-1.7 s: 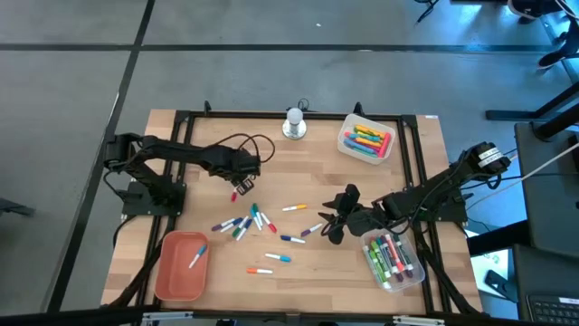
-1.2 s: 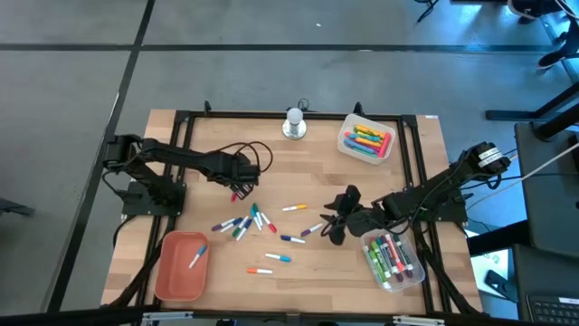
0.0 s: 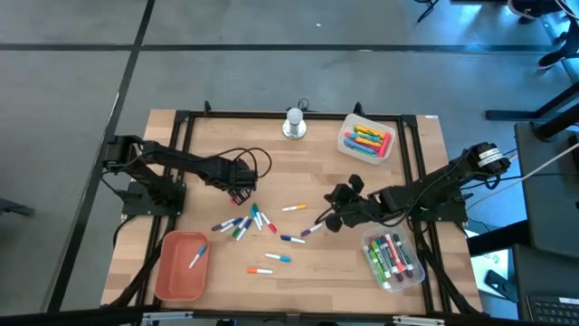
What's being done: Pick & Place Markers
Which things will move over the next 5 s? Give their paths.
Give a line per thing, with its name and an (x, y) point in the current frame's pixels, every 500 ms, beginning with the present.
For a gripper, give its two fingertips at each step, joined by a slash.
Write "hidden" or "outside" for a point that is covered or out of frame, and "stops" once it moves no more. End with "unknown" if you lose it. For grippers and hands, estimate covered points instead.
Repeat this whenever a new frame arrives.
red-capped marker: (236, 190) (236, 191) (235, 191) hidden hidden hidden hidden (182, 256) stops
robot's left gripper: (229, 177)/(236, 185) (233, 180)/(239, 187) (232, 187)/(236, 192) (229, 190)/(230, 192) (200, 211)/(202, 213) (186, 254)/(188, 258) (202, 233)/(204, 241) (221, 214)/(222, 220) (226, 222)/(227, 228) (216, 213)/(217, 218) (200, 204)/(201, 206)
robot's right gripper: (325, 197)/(325, 196) (324, 203)/(325, 202) stops

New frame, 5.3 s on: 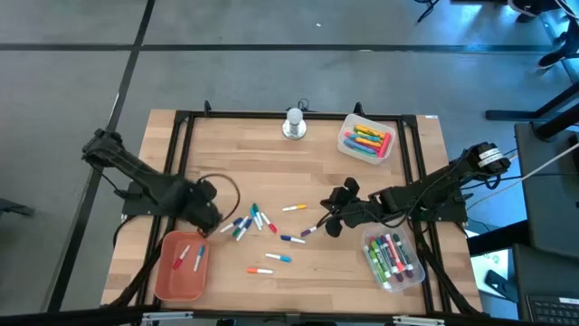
purple-capped marker: hidden hidden hidden (194, 263) (194, 263) (194, 263) (191, 269) (192, 276) (192, 269) (194, 265) (194, 264)
light blue-capped marker: (199, 258) (199, 258) (199, 258) (199, 258) (199, 258) (199, 258) (196, 264) (199, 273) (199, 266) (200, 261) (202, 260)
salmon plastic tray: (182, 265) (182, 265) (182, 265) (182, 265) (182, 265) (182, 265) (178, 274) (179, 280) (181, 270) (182, 264) (182, 264)
robot's left gripper: (197, 212)/(199, 214) (177, 256)/(180, 258) (186, 247)/(192, 253) (224, 220)/(228, 226) (232, 221)/(235, 227) (230, 221)/(231, 223) (219, 237)/(220, 239) (199, 250)/(200, 252) (183, 248)/(185, 252) (175, 240)/(179, 247) (223, 215)/(229, 222)
robot's right gripper: (321, 203)/(321, 202) (313, 194)/(314, 193) (308, 196)/(308, 195) (311, 200)/(311, 199) (312, 209)/(312, 208) stops

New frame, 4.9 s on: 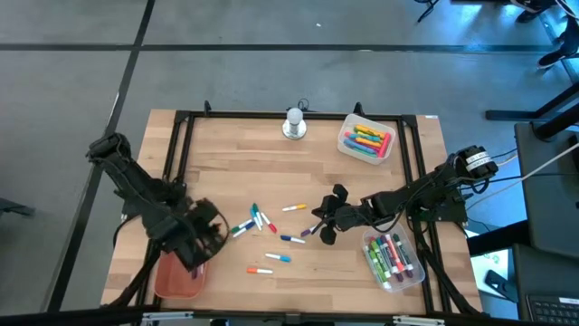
robot's left gripper: (214, 217)/(220, 224) (236, 214)/(242, 222) (236, 216)/(242, 225) (246, 207)/(253, 216) (244, 220)/(252, 228) (241, 228)/(247, 236) (242, 225)/(249, 233) (245, 221)/(251, 229) (247, 218)/(254, 225) (250, 222)/(255, 228) (248, 225)/(253, 231)

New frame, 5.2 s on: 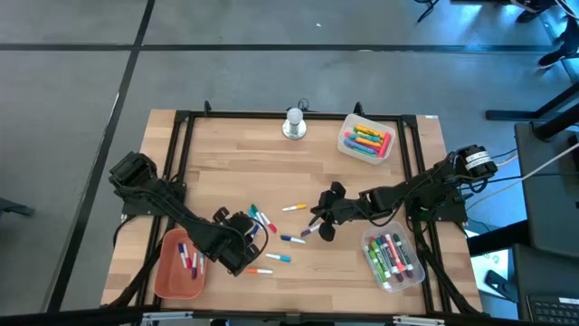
robot's left gripper: (247, 225)/(252, 232) (241, 224)/(246, 230) (238, 219)/(240, 221) (210, 226)/(211, 228) (190, 241)/(193, 244) (209, 224)/(215, 230) (262, 204)/(266, 211) (283, 202)/(288, 210) (281, 216)/(284, 224) (275, 212)/(278, 219) (265, 211)/(266, 215)
robot's right gripper: (311, 211)/(311, 211) (311, 211)/(311, 211) (311, 211)/(311, 211) (314, 216)/(315, 215) (316, 216)/(317, 216) (316, 214)/(316, 213) (323, 223)/(323, 222) (325, 221)/(325, 220) stops

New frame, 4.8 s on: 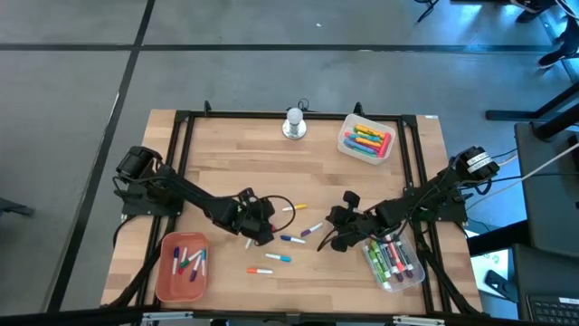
robot's left gripper: (268, 210)/(270, 215) (264, 215)/(265, 216) (263, 216)/(264, 217) (263, 211)/(268, 217) (261, 217)/(266, 224) (260, 219)/(264, 228) (269, 226)/(268, 236) (272, 223)/(269, 232) (273, 225)/(271, 231) (278, 221)/(278, 224) (236, 221)/(238, 223)

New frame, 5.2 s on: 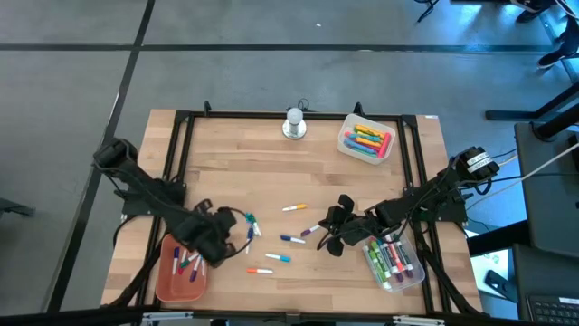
robot's left gripper: (228, 225)/(229, 228) (185, 240)/(187, 243) (189, 255)/(192, 260) (196, 243)/(199, 248) (230, 223)/(232, 225) (248, 223)/(250, 227) (263, 223)/(266, 228) (267, 219)/(270, 223) (268, 226)/(269, 227) (261, 224)/(263, 227) (252, 222)/(255, 228)

